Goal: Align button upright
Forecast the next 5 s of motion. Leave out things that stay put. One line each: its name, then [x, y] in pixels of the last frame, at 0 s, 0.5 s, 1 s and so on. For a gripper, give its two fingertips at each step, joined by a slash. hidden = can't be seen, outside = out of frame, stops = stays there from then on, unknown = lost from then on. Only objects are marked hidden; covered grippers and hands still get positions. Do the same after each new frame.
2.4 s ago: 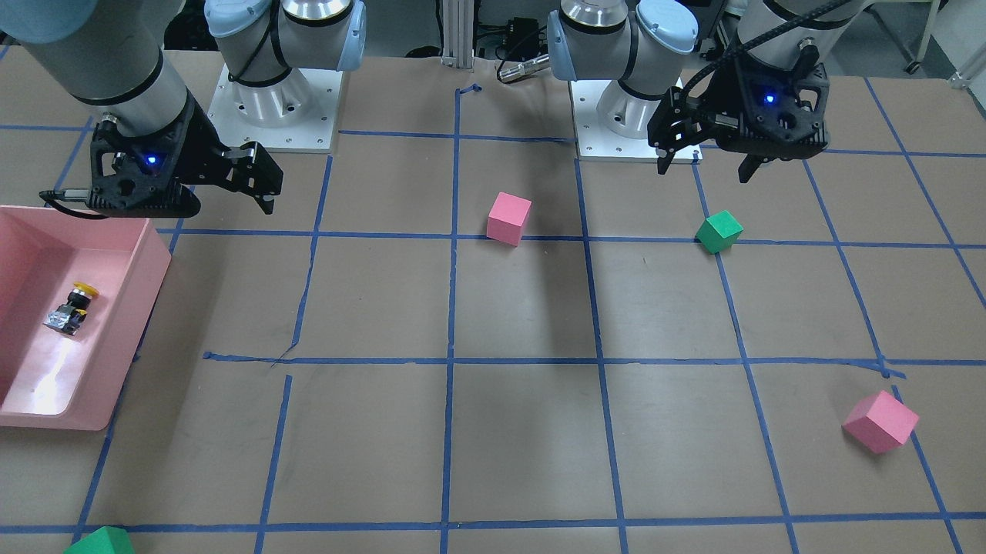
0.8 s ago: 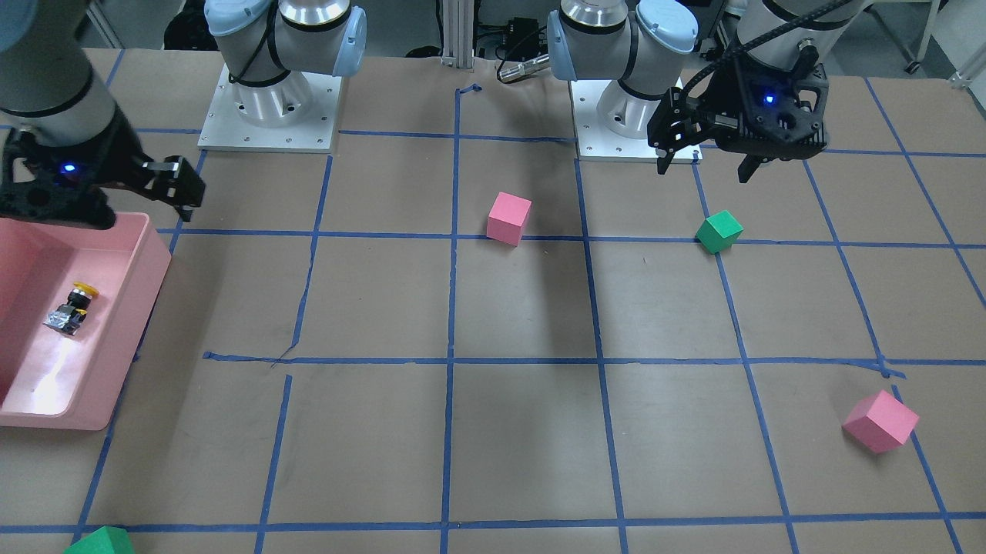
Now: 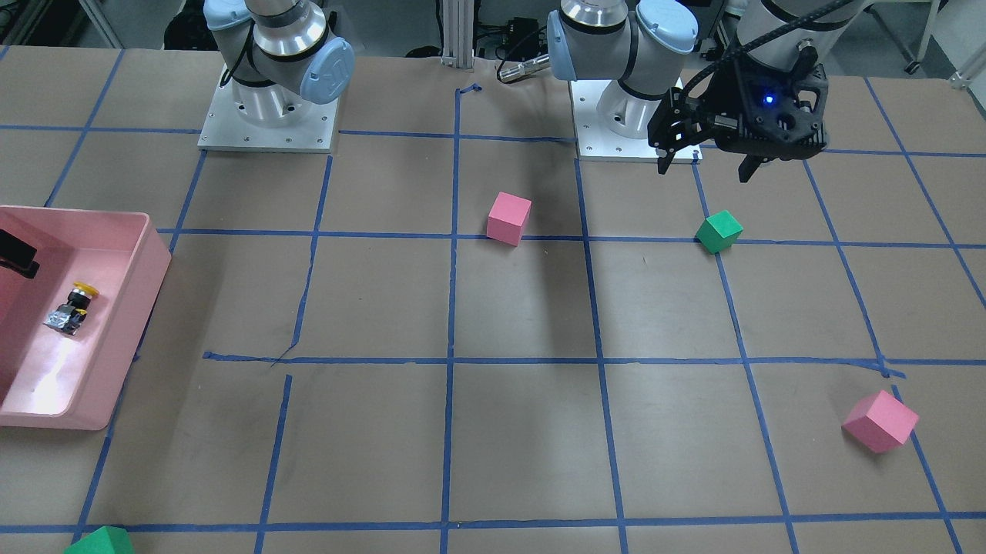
yellow-capped push button: [71, 309] [71, 309] [71, 309] [71, 309] [60, 309] [43, 306] [24, 295] [90, 310] [209, 342] [328, 374] hidden
robot's right gripper: [32, 272]/outside [67, 298]/[11, 282] [92, 306]/[39, 291] [105, 311]/[55, 298] [101, 308]/[75, 301] [66, 295]/[47, 290] [47, 284]/[26, 278] [75, 286]/[51, 282] [218, 322]/[194, 322] [338, 356]/[316, 358] [392, 368]/[371, 371]

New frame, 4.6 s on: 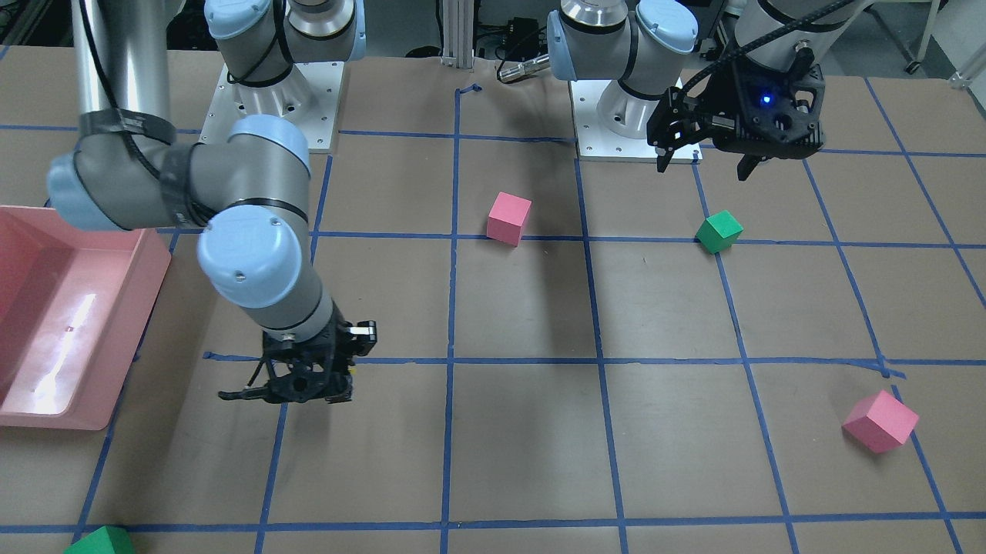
yellow-capped push button: [347, 379] hidden hidden hidden [459, 388] [464, 387] stops
robot's right gripper: [350, 358]/[328, 361] [397, 368]/[376, 371] [424, 372]/[404, 374] [449, 371]/[429, 373] [464, 369]/[445, 370] [474, 371]/[455, 373] [478, 372]/[458, 374] [479, 372]/[457, 374] [480, 372]/[455, 374] [486, 371]/[448, 374] [486, 369]/[439, 373]

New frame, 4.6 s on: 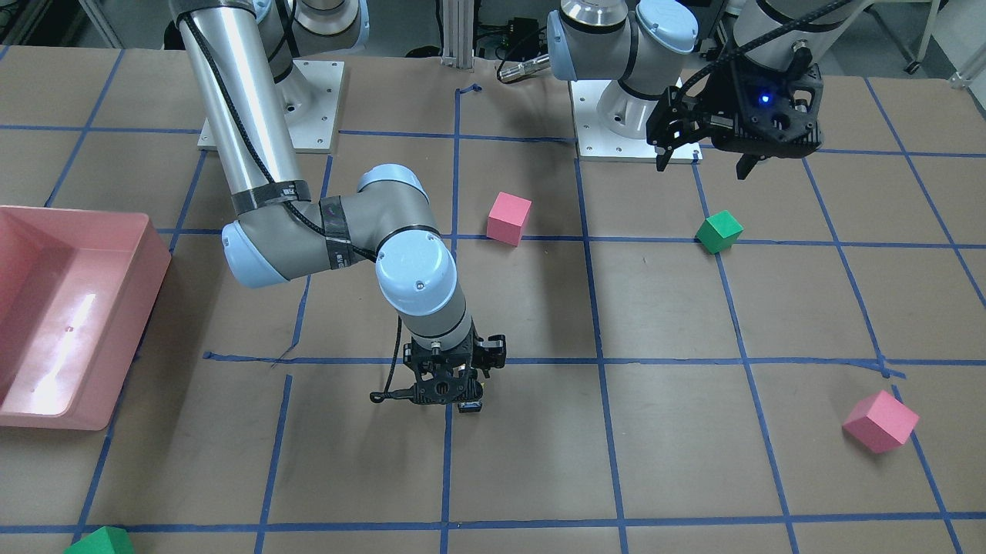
robot's left gripper: [736, 173]/[662, 167] [735, 173]/[662, 166] [736, 173]/[662, 166] [733, 182]/[660, 175] [724, 207]/[654, 200] [654, 245]/[591, 241] [581, 298]/[523, 298] [539, 333]/[482, 334] [504, 345]/[449, 346] [493, 358]/[443, 360] [491, 366]/[441, 367]
robot's right gripper: [486, 371]/[446, 374] [486, 369]/[437, 373] [464, 371]/[407, 373] [433, 360]/[372, 363] [366, 341]/[302, 345] [304, 252]/[233, 257] [294, 196]/[221, 199] [271, 193]/[195, 192] stops

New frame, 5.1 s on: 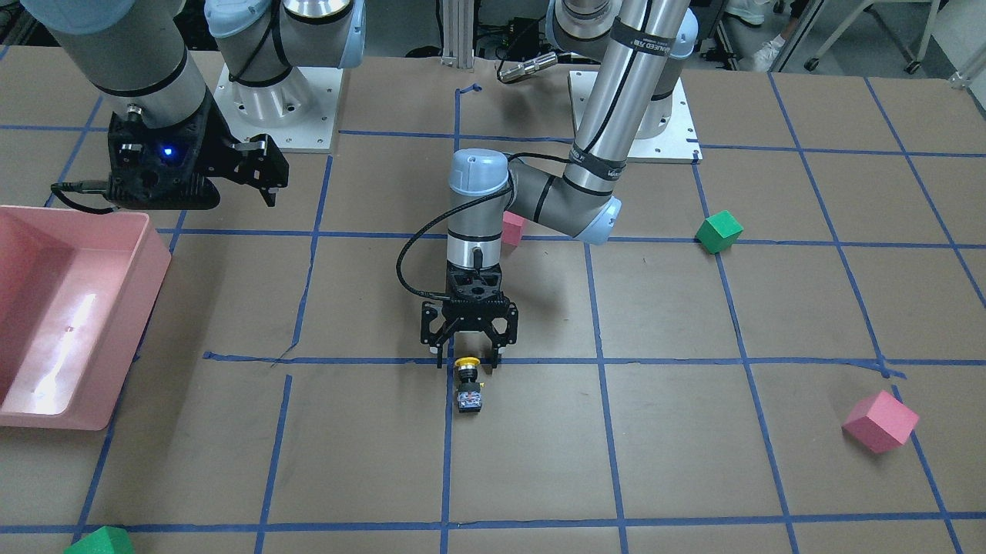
yellow-capped push button: [468, 386] [467, 386] [461, 380] [449, 360] [445, 352] stops
robot's left gripper: [491, 367]/[441, 367] [478, 372]/[454, 372] [473, 377]/[448, 377] [461, 357]/[435, 358] [448, 311]/[424, 316] [454, 304]/[433, 312] [448, 316]/[428, 326] [448, 320]/[428, 330] [461, 315]/[422, 337] [480, 318]/[435, 340] [541, 245]/[478, 257]

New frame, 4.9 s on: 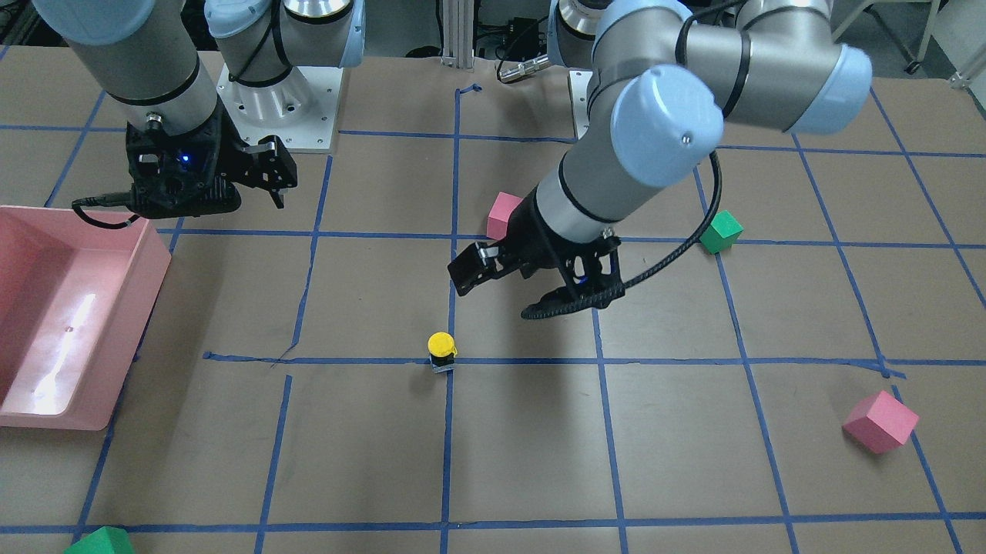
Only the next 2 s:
robot's left gripper: [519, 274]/[461, 291] [599, 180]/[527, 181] [658, 170]/[579, 160] [714, 190]/[634, 186] [719, 210]/[640, 207]

